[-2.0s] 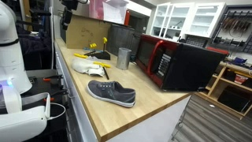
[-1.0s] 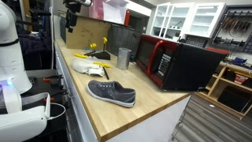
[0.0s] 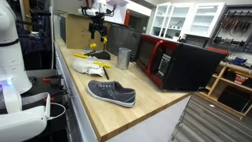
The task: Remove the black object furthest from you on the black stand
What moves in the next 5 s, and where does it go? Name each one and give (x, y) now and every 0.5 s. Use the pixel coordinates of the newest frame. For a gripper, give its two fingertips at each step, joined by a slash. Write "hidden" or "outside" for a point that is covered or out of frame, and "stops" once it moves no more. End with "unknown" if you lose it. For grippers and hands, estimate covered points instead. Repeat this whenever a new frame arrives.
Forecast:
yellow-handled black hex key: (105, 44) (105, 44) (105, 44) (105, 44) (105, 44) (106, 43) (107, 40) (108, 38) (108, 33) (106, 29) (99, 36)
gripper: (102, 42)/(93, 39) (111, 41)/(100, 39) (112, 38)/(102, 37) (112, 39)/(103, 39) (111, 41)/(104, 41) (107, 43)/(105, 43) (108, 43)/(107, 43) (109, 37)/(108, 37) (110, 31)/(108, 30) (108, 27)/(106, 27) (103, 34)/(100, 33)

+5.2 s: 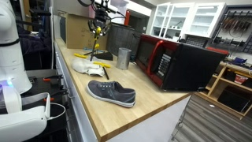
yellow-handled black hex key: (96, 38) (89, 48) (85, 54) (99, 51) (105, 51) (102, 56) (98, 64) (94, 69) stops
gripper: (98, 39)/(96, 38) (90, 50)/(88, 48) (90, 52)/(88, 51) (103, 49)/(101, 48) (107, 48)/(106, 48) (108, 51)/(104, 48) (109, 47)/(101, 43) (108, 40)/(98, 37) (106, 38)/(95, 35) (111, 45)/(100, 43) (113, 47)/(104, 45)

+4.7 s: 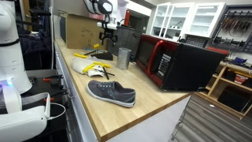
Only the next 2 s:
gripper: (113, 47)/(103, 45) (112, 46)/(104, 44) (109, 40)/(104, 38) (106, 33)/(105, 31) (105, 28)/(105, 27)

